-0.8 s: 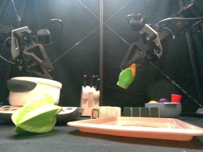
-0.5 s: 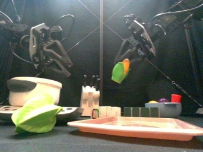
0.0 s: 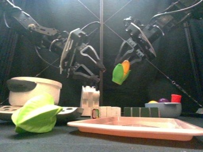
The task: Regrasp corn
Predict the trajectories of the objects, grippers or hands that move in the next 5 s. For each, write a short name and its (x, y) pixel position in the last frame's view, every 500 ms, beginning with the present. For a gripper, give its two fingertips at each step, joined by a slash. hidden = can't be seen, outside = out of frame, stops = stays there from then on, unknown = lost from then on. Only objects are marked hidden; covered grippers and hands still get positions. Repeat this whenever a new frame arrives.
toy corn with green husk: (121, 72) (121, 72) (121, 72) (121, 74) (120, 77) (120, 86) (129, 113) stops
left gripper: (105, 70)/(99, 80) (115, 62)/(109, 77) (122, 63)/(115, 77) (122, 64)/(115, 79) (121, 66)/(115, 80) (117, 71)/(114, 79) (112, 76)/(110, 81) (103, 71)/(102, 77) (95, 69)/(95, 76) (88, 71)/(86, 77) (84, 74)/(82, 79)
right gripper: (115, 63)/(123, 67) (116, 63)/(123, 66) (117, 63)/(123, 66) (116, 65)/(123, 68) (115, 67)/(122, 69) (114, 66)/(118, 70) (114, 71)/(118, 74) (118, 80)/(122, 82) (124, 89)/(127, 91) (133, 99)/(137, 100) (134, 107)/(139, 107)

